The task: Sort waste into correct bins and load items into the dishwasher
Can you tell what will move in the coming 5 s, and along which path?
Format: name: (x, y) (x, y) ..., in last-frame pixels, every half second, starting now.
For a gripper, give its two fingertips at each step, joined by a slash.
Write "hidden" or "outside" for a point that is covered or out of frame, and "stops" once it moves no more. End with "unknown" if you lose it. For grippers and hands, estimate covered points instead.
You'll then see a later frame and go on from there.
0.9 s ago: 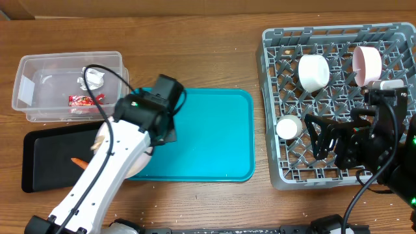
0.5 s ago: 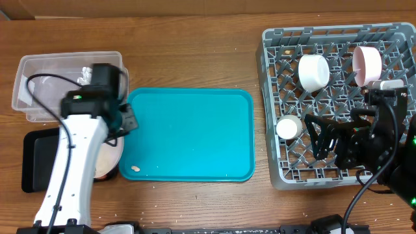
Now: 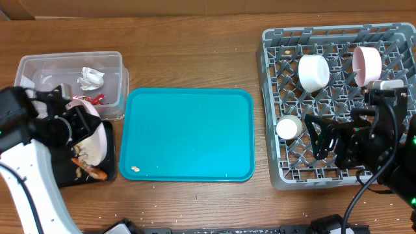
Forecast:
pale pink plate: (87, 132) (83, 136) (73, 131) (105, 123) (177, 63) (259, 56) (284, 71) (289, 84) stops
robot's left gripper: (99, 120)/(99, 120) (82, 129)/(82, 129) (67, 130)/(67, 130) (94, 126)/(94, 126) (173, 86)/(173, 86) (270, 58)/(270, 58) (274, 68)/(278, 66) (241, 82)/(262, 75) (141, 95)/(184, 98) (107, 115)/(154, 115) (108, 115)/(154, 115)
robot's right gripper: (307, 119)/(350, 112) (307, 119)/(350, 112) (307, 119)/(350, 112) (307, 119)/(350, 112) (307, 119)/(350, 113) (307, 119)/(350, 113) (307, 119)/(350, 113) (307, 119)/(350, 113) (307, 119)/(350, 113) (309, 124)/(352, 116) (318, 114)/(361, 107)

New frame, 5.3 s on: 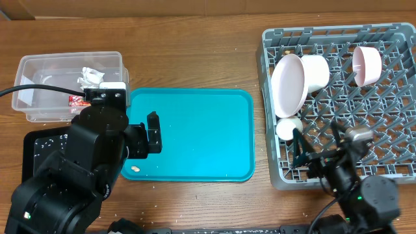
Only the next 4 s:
robot's left gripper: (109, 115)/(155, 115) (110, 115)/(156, 114) (110, 114)/(156, 114) (110, 114)/(156, 114) (85, 112)/(129, 103) (104, 135)/(140, 130) (110, 145)/(142, 140) stops
robot's right gripper: (295, 129)/(331, 122) (284, 140)/(315, 133) stops

